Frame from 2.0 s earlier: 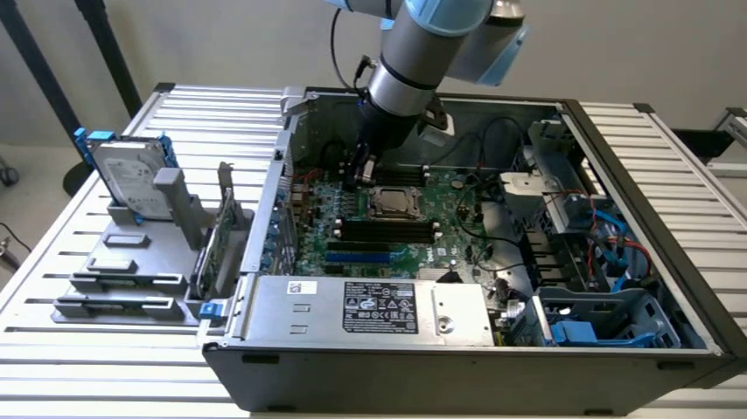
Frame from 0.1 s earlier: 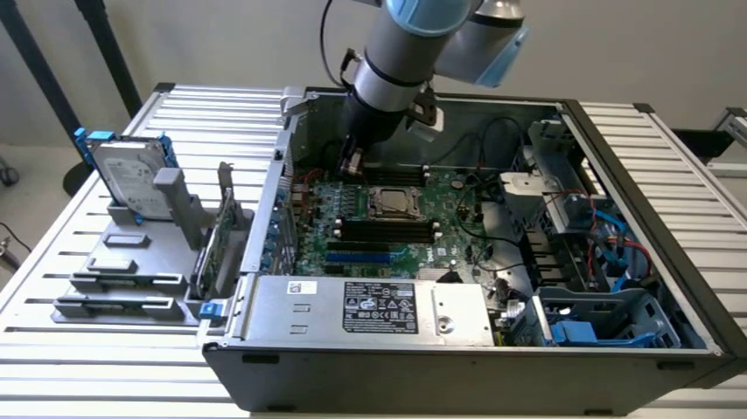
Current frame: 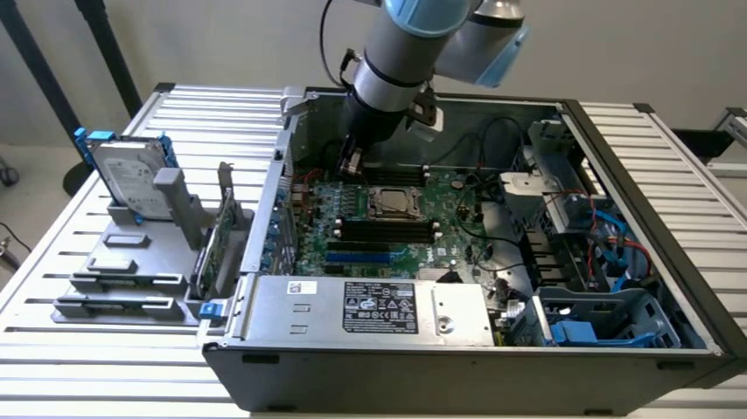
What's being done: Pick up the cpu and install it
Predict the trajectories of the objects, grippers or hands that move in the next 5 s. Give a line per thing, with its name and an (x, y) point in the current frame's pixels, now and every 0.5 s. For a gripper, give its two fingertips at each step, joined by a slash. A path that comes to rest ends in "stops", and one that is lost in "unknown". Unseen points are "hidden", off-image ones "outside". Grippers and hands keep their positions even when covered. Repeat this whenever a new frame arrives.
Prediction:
gripper: (342, 178)/(342, 178) (343, 176)/(343, 176) (346, 175)/(346, 175) (349, 174)/(349, 174) (349, 173)/(349, 173) (346, 171)/(346, 170) (343, 168)/(344, 168) (345, 167)/(345, 167) (347, 165)/(347, 164) (349, 161)/(349, 161) (351, 159)/(351, 159)

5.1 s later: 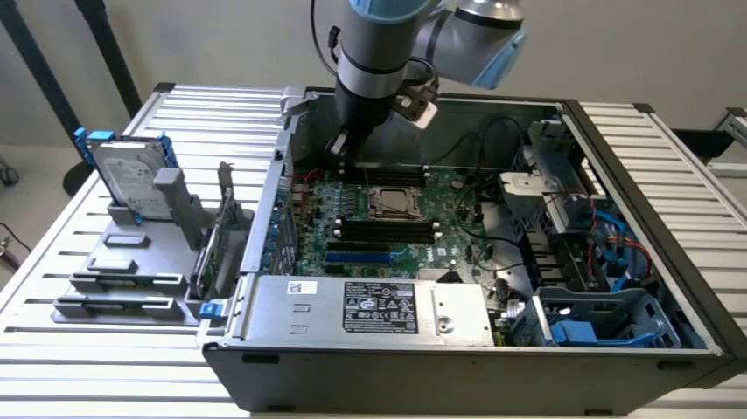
metal CPU socket locking lever: (366, 177) (368, 176) (370, 176) (376, 175) (384, 173) stops
gripper: (351, 159)/(352, 159) (356, 159)/(356, 159) (362, 159)/(362, 159) (370, 160)/(370, 159) (374, 162)/(374, 162) (374, 166)/(374, 166) (374, 171)/(374, 170) (374, 174)/(374, 174) (374, 178)/(374, 178) stops

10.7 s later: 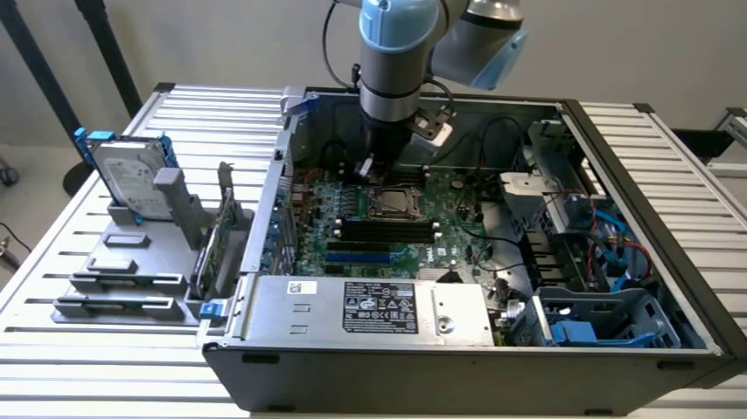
gripper: (381, 186)/(381, 185) (382, 186)/(382, 186) (383, 186)/(383, 186) (385, 187)/(385, 187) (387, 187)/(387, 187) (390, 187)/(390, 187) (393, 187)/(393, 187) (396, 188)/(397, 187) stops

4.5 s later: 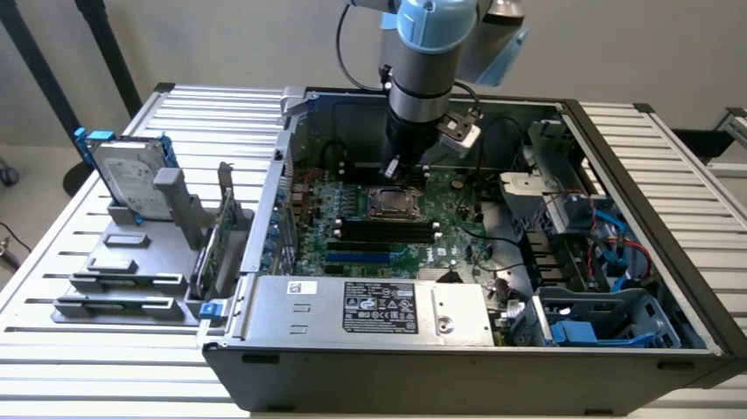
gripper: (401, 188)/(402, 188) (401, 187)/(402, 186) (400, 184)/(400, 184) (391, 186)/(391, 186) (384, 188)/(385, 187) (382, 189)/(382, 189) (382, 189)/(382, 189) (381, 191)/(381, 190) (379, 192)/(379, 192) (373, 197)/(373, 197) (370, 199)/(371, 198)

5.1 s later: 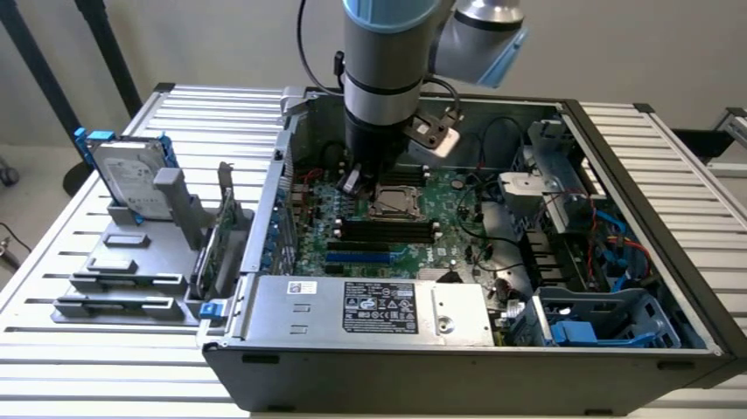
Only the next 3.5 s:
gripper: (370, 199)/(371, 199) (371, 200)/(371, 200) (372, 202)/(372, 201) (372, 205)/(372, 204) (370, 207)/(370, 206) (367, 210)/(368, 210) stops

